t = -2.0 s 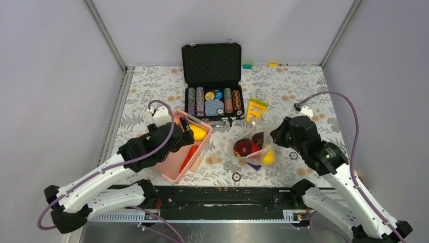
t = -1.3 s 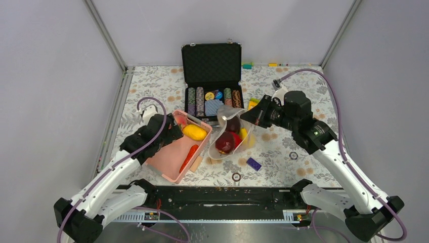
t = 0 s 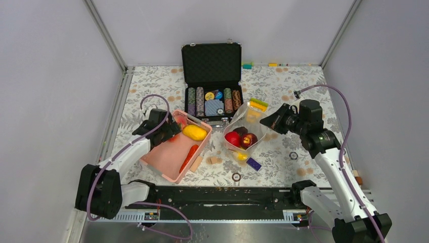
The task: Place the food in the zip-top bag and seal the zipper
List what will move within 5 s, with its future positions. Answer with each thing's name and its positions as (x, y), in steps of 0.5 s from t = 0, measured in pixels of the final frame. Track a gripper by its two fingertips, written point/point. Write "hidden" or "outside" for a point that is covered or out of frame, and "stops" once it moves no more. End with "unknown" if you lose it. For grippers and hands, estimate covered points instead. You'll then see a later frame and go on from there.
round orange fruit: (172, 136) (173, 136) hidden (237, 132) (244, 129) (243, 136) (240, 143) stops
pink peach: (180, 121) (179, 121) hidden hidden hidden hidden hidden hidden (179, 124) (177, 127) (176, 129)
dark red apple: (248, 140) (250, 138) (253, 134) (255, 133) (256, 134) (256, 137) stops
bright red fruit: (233, 138) (234, 138) (239, 136) (242, 136) (243, 139) (246, 140) stops
dark purple fruit: (241, 132) (243, 132) (250, 129) (253, 128) (255, 128) stops
yellow pear: (241, 155) (244, 154) (252, 152) (256, 151) (257, 151) (262, 152) stops
robot's left gripper: (164, 138)/(178, 129) (167, 139)/(178, 133) (172, 136)/(180, 131) (216, 125)/(224, 129) (239, 125)/(248, 131) (235, 123)/(252, 135) (199, 117)/(219, 120) (167, 130)/(184, 121) (165, 131)/(178, 118) (167, 132)/(178, 119) (172, 131)/(180, 121)

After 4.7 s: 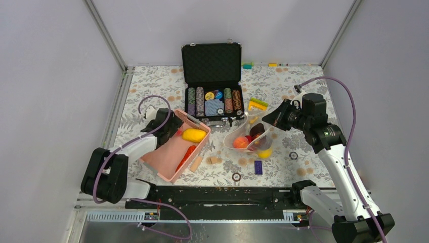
pink peach: (176, 129) (175, 127) (185, 122) (226, 124) (236, 128) (246, 132) (245, 138) (243, 143) (241, 147) stops
robot's left gripper: (170, 133)/(180, 121) (171, 131)/(179, 121) (174, 121)/(183, 112) (225, 121)/(236, 126) (241, 123)/(254, 131) (242, 128)/(256, 136) (233, 125)/(252, 136) (179, 121)/(199, 119) (176, 136)/(194, 131) (183, 141)/(197, 130) (189, 137)/(197, 127)

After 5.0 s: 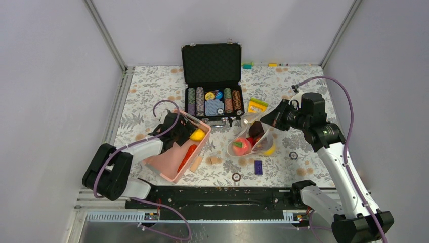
yellow mango: (194, 133) (188, 127) (209, 124) (230, 124) (240, 126) (251, 128) (251, 130) (249, 132) (249, 133) (248, 132) (243, 134)
robot's left gripper: (189, 136)/(197, 127) (183, 131)/(189, 124) (198, 122)/(206, 121) (233, 121)/(242, 126) (247, 124)/(256, 131) (246, 125)/(256, 132) (238, 125)/(256, 139) (226, 121)/(245, 131) (235, 129)/(245, 132) (239, 124)/(239, 124) (234, 127)/(235, 127)
robot's right gripper: (261, 119)/(261, 119) (261, 119)/(261, 119) (261, 119)/(261, 119) (261, 119)/(261, 119) (260, 119)/(260, 119) (260, 119)/(260, 119) (260, 120)/(260, 120) (259, 120)/(259, 120) (258, 121)/(258, 121) (259, 123)/(266, 125) (261, 136)/(273, 137)

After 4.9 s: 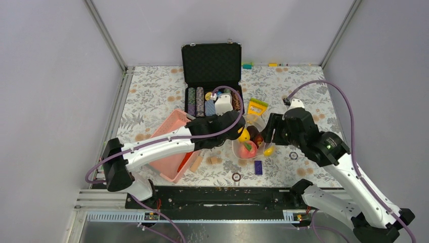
round orange fruit: hidden (249, 147) (247, 136) (248, 147) (244, 147) (243, 146) stops
pink peach: (247, 150) (257, 143) (255, 125) (250, 131) (247, 131) stops
yellow mango: (243, 134) (240, 131) (233, 126) (241, 136) stops
orange-red carrot: (188, 157) (188, 157) (188, 157) (188, 157) (188, 157) (188, 157) (190, 160) (196, 157) (195, 155) (194, 152) (193, 148)
dark red apple: (258, 140) hidden hidden hidden (259, 130) stops
bright red fruit: hidden (249, 142) (251, 142) (264, 144) (256, 141) (253, 141) stops
yellow pear: (268, 150) hidden (267, 140) (276, 139) (274, 139) stops
robot's left gripper: (234, 127)/(235, 127) (231, 123)/(231, 123) (219, 118)/(220, 118) (215, 122)/(220, 122) (183, 128)/(204, 123) (171, 151)/(190, 145) (178, 155)/(196, 152) (184, 150)/(202, 148) (191, 147)/(206, 144) (195, 147)/(200, 146) (191, 134)/(196, 133)
robot's right gripper: (261, 133)/(274, 134) (269, 150)/(270, 150) (276, 124)/(276, 124) (266, 128)/(266, 128) (262, 129)/(262, 129) stops

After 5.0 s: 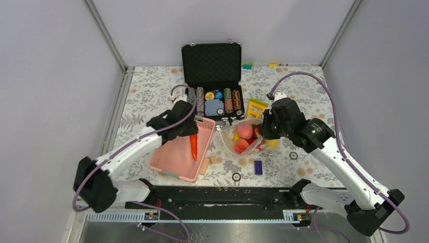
clear zip-top bag: (247, 138) (246, 142) (244, 147) (243, 149) (245, 148) (243, 146) (243, 146) (244, 145) (246, 144) (248, 143) (250, 142)
round orange fruit: (241, 145) (234, 148) (232, 155) hidden hidden (234, 154) (233, 154) (236, 155) (239, 155) (241, 155) (244, 155)
pink peach: (245, 130) (241, 135) (239, 143) hidden hidden (239, 140) (238, 140) (239, 139) stops
yellow mango: (238, 136) hidden (229, 150) hidden hidden hidden hidden hidden hidden (233, 144) (235, 145)
orange-red carrot: (194, 145) (220, 139) (235, 137) (233, 147) (236, 147) (235, 143) (235, 143) (237, 143) (240, 143) (243, 144) (246, 143)
bright red fruit: (252, 142) (251, 151) (251, 158) (251, 160) (253, 160) (253, 158) (252, 158) (251, 155) (251, 152) (250, 150) (252, 148)
yellow pear: (271, 141) (266, 150) (266, 157) (266, 158) (267, 157) (267, 154) (267, 154) (267, 152) (268, 149) (269, 146) (270, 143)
robot's left gripper: (191, 130)/(197, 129) (221, 121)/(226, 125) (248, 125)/(251, 132) (245, 141)/(246, 148) (242, 138)/(245, 161) (212, 138)/(220, 161) (200, 137)/(212, 155) (206, 133)/(216, 151) (219, 137)/(222, 152) (224, 136)/(227, 151) (228, 141)/(229, 152)
robot's right gripper: (260, 131)/(260, 131) (252, 136)/(252, 136) (250, 140)/(250, 140) (251, 140)/(251, 140) (251, 140)/(251, 140) (253, 138)/(253, 138) (252, 139)/(252, 139) (255, 140)/(255, 140) (258, 136)/(258, 136) (260, 134)/(260, 134) (262, 131)/(262, 131)

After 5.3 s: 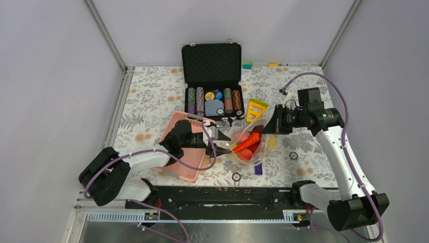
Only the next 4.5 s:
clear zip-top bag: (251, 141) (248, 141) (243, 141) (243, 145) (244, 148) (244, 148) (244, 148) (243, 151) (239, 154) (235, 152)
pink peach: (242, 139) (240, 141) (238, 145) hidden hidden hidden hidden hidden (227, 149) (225, 147)
yellow mango: (236, 146) (232, 153) (231, 163) (230, 164) (230, 165) (229, 165) (229, 164) (228, 164) (226, 164) (225, 163)
orange-red carrot: (247, 142) (246, 142) (246, 142) (246, 145) (246, 147) (246, 151) (246, 152) (244, 151) (240, 148) (237, 143)
bright red fruit: (253, 148) (252, 151) (251, 156) hidden hidden hidden hidden hidden (248, 159) (247, 158)
dark purple fruit: (258, 131) (253, 133) (247, 136) hidden hidden hidden hidden hidden hidden hidden
yellow pear: (270, 142) hidden hidden hidden hidden hidden hidden hidden (255, 150) (255, 150)
robot's left gripper: (231, 140)/(232, 151) (233, 144)/(233, 145) (235, 144)/(235, 144) (237, 153)/(237, 153) (236, 152)/(236, 152) (234, 152)/(234, 152) (234, 153)/(234, 153) (231, 152)/(231, 152) (223, 148)/(223, 149) (215, 141)/(215, 141)
robot's right gripper: (263, 131)/(263, 131) (263, 131)/(265, 131) (265, 123)/(280, 119) (244, 149)/(244, 127) (234, 153)/(232, 137) (231, 150)/(231, 144) (230, 150)/(230, 148) (231, 148)/(231, 148) (236, 144)/(236, 144) (248, 135)/(248, 135)

